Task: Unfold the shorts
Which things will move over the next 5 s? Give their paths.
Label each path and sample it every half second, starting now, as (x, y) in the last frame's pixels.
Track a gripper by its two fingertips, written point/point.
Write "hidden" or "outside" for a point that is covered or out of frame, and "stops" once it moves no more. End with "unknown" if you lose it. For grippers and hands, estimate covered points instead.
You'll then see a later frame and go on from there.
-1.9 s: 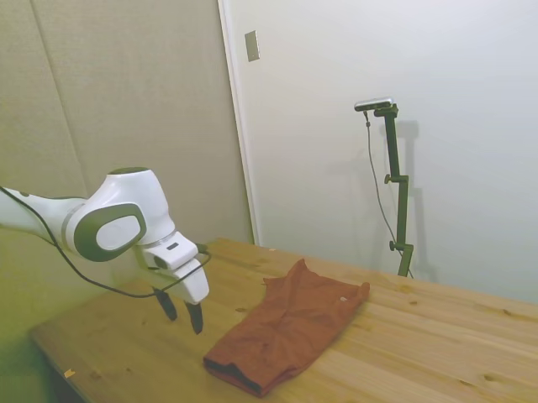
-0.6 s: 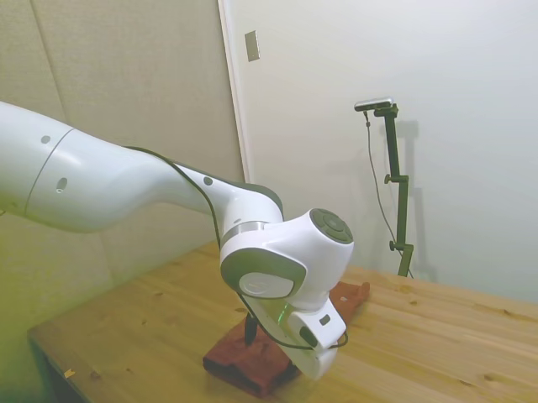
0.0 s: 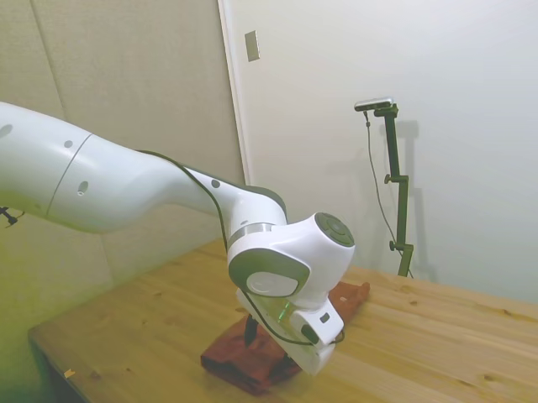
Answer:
rust-red shorts: (284, 325) (282, 324) (282, 324) (277, 323) (269, 320) (268, 323) stops
gripper: (273, 374)/(249, 346) (268, 368)/(254, 352) (262, 356)/(261, 355) (237, 294)/(237, 294) (204, 282)/(204, 282) (192, 285)/(183, 284) (246, 270)/(226, 262) (295, 276)/(279, 261) (317, 293)/(309, 275) (317, 292)/(308, 276) (323, 293)/(313, 280)

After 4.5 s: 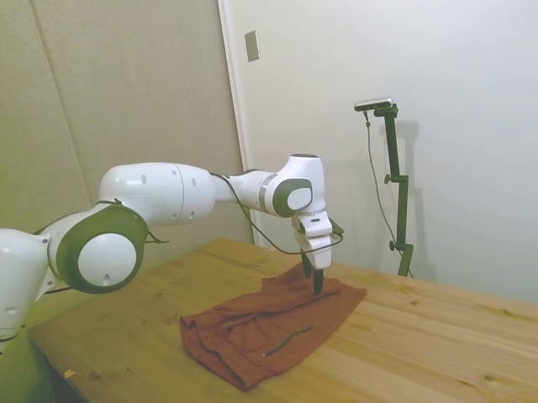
rust-red shorts: (269, 325) (269, 325) (269, 325) (269, 325) (269, 325) (269, 325) (269, 322) (269, 314) stops
gripper: (317, 292)/(308, 276) (323, 293)/(313, 280) (320, 297)/(309, 285) (320, 293)/(308, 282) (317, 292)/(311, 286) (313, 287)/(312, 286) (300, 272)/(300, 272) (276, 247)/(276, 247) (260, 254)/(260, 254) (254, 254)/(254, 254) (254, 252)/(251, 251)

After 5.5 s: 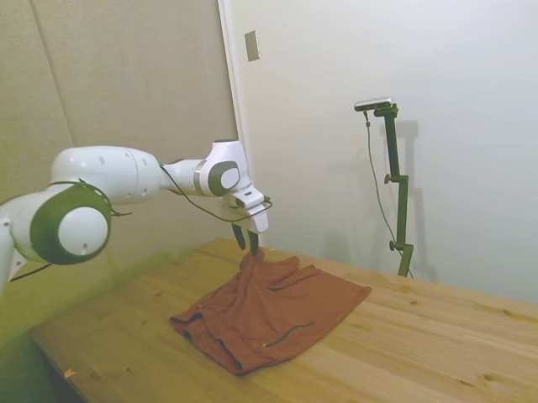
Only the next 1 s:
gripper: (254, 252)/(246, 248) (233, 257)/(218, 251) (203, 283)/(187, 273)

